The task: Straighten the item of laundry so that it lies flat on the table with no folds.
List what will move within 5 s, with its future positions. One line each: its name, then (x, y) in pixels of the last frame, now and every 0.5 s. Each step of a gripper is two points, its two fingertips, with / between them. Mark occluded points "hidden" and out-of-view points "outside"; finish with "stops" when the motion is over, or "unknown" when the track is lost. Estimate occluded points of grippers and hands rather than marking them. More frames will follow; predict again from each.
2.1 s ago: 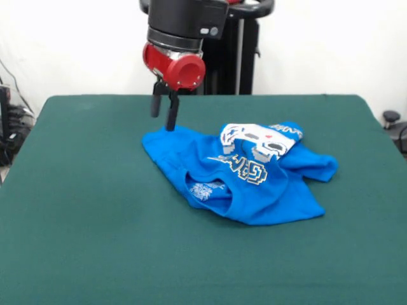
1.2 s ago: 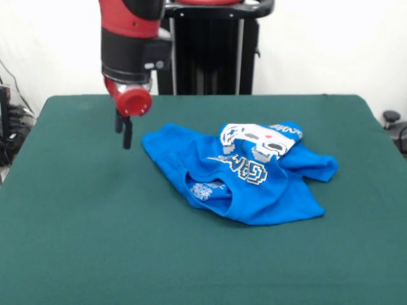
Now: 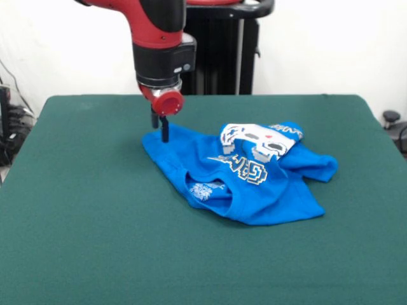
blue printed T-shirt: (242, 171) (242, 171) (243, 172) (244, 172) (239, 170) (230, 167) (198, 164) (176, 166) (164, 169) stops
gripper: (163, 141)/(157, 130) (174, 148)/(167, 137) (173, 147)/(173, 147) (173, 146)/(173, 146) (169, 145)/(169, 145) (149, 145)/(149, 145) (111, 147)/(111, 147) (81, 149)/(81, 149) (72, 156)/(61, 145) (96, 137)/(86, 124) (159, 132)/(150, 120)

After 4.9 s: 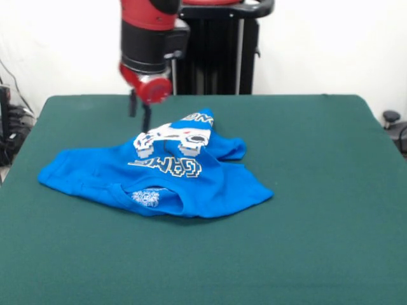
gripper: (145, 131)/(136, 119) (195, 132)/(186, 120) (229, 133)/(219, 121) (235, 152)/(225, 140) (232, 163)/(223, 152) (229, 162)/(222, 151) (261, 130)/(255, 118) (282, 109)/(275, 97) (258, 107)/(250, 95) (226, 105)/(222, 99) (201, 116)/(201, 116)

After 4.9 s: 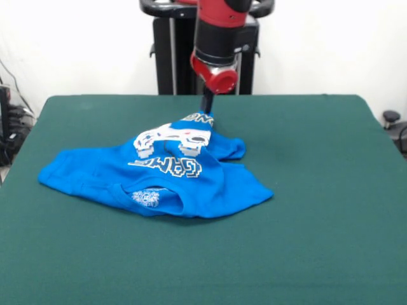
blue printed T-shirt: (164, 171) (164, 171) (165, 170) (173, 166) (182, 163) stops
gripper: (207, 110)/(207, 110) (174, 140)/(174, 140) (172, 154)/(172, 154) (195, 149)/(195, 149) (209, 132)/(209, 132) (196, 122)/(196, 122) (191, 117)/(191, 117) (200, 122)/(200, 122) (229, 128)/(229, 128) (253, 132)/(253, 132) (254, 146)/(254, 146)

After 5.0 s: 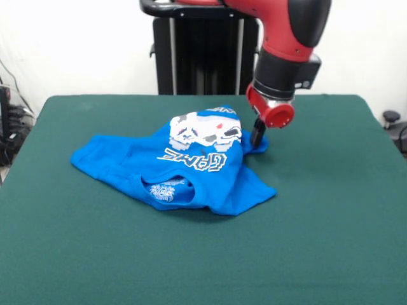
blue printed T-shirt: (182, 163) (181, 163) (181, 163) (181, 163) (182, 163) (201, 157) (230, 149) (235, 147) stops
gripper: (254, 146)/(254, 146) (251, 140)/(251, 140) (247, 139)/(247, 139) (247, 140)/(247, 140) (249, 140)/(249, 140) (273, 140)/(273, 140) (313, 128)/(313, 128) (341, 99)/(341, 99) (330, 78)/(330, 78) (301, 104)/(301, 104) (286, 116)/(286, 116)

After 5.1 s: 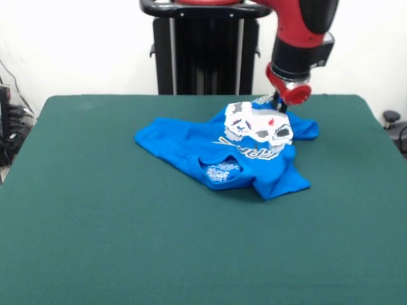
gripper: (275, 119)/(273, 116) (270, 127)/(263, 115) (272, 126)/(266, 115) (285, 126)/(278, 115) (288, 126)/(280, 115) (291, 127)/(284, 116) (303, 127)/(294, 116) (299, 135)/(291, 123) (278, 139)/(278, 139) (281, 139)/(281, 139) (305, 126)/(305, 126)

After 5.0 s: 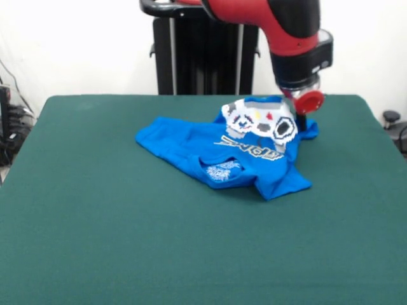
blue printed T-shirt: (235, 146) (243, 142) (251, 139) stops
gripper: (303, 127)/(303, 127) (315, 114)/(315, 114) (322, 111)/(322, 111) (317, 112)/(309, 101) (295, 101)/(285, 90) (256, 118)/(249, 106) (228, 128)/(223, 117) (217, 148)/(213, 136) (216, 158)/(212, 146) (217, 165)/(213, 152) (234, 176)/(229, 163)

